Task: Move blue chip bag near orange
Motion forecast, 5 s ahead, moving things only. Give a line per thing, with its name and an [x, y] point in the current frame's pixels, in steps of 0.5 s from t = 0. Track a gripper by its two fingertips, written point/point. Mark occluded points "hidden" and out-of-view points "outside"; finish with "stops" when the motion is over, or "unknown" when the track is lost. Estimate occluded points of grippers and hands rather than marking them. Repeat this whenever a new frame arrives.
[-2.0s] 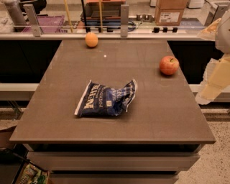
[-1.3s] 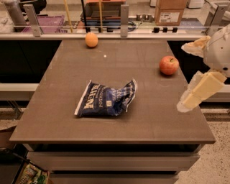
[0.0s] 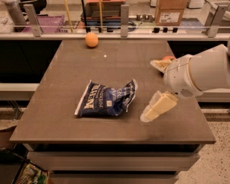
blue chip bag: [106, 100] [106, 100] [106, 100] [104, 99] [103, 100] [103, 98] [100, 93] [100, 89] [102, 86] [105, 84] [109, 82]
robot gripper: [143, 119]/[151, 63] [137, 115]/[146, 61] [130, 110]/[141, 60] [125, 113]/[134, 62] [120, 120]/[128, 69] [118, 116]/[125, 73] [116, 104]/[121, 83] [115, 99]/[119, 88] [116, 94]/[119, 87] [117, 88]/[120, 82] [118, 83]/[121, 77]

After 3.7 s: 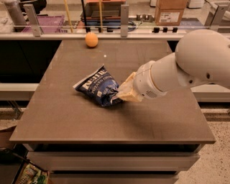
blue chip bag: [100, 88] [103, 86] [106, 84] [109, 77] [111, 63] [115, 49] [119, 34] [121, 31] [120, 33] [117, 40] [114, 46]
robot gripper: [115, 97]/[118, 90] [116, 92]/[119, 85] [117, 87]/[120, 80] [118, 77]/[121, 71] [118, 60]/[121, 54] [123, 45]/[126, 39] [127, 30]/[130, 24] [127, 26]/[130, 21] [125, 28]/[128, 23] [122, 35]/[124, 31] [120, 41]/[122, 36]

